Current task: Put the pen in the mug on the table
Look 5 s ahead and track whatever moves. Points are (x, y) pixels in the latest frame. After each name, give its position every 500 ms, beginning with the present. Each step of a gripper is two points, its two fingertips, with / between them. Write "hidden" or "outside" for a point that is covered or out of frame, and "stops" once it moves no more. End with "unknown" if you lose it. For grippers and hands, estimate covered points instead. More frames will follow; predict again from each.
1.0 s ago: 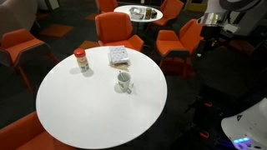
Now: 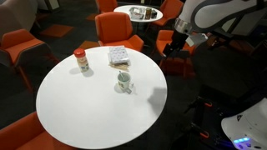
green pen: (123, 78) (123, 78) (123, 78) (123, 78) (123, 78) (123, 78) (121, 76) (124, 76) (139, 92) (146, 98) (146, 98)
gripper: (174, 56)/(165, 59) (151, 63)/(144, 66) (139, 69)/(133, 73) (130, 74)/(127, 77) (126, 76)/(123, 78) (123, 78)/(123, 78) (121, 73)/(121, 73) (122, 71)/(122, 71) (137, 88)/(136, 88) (147, 97)/(147, 97) (143, 93)/(141, 95)

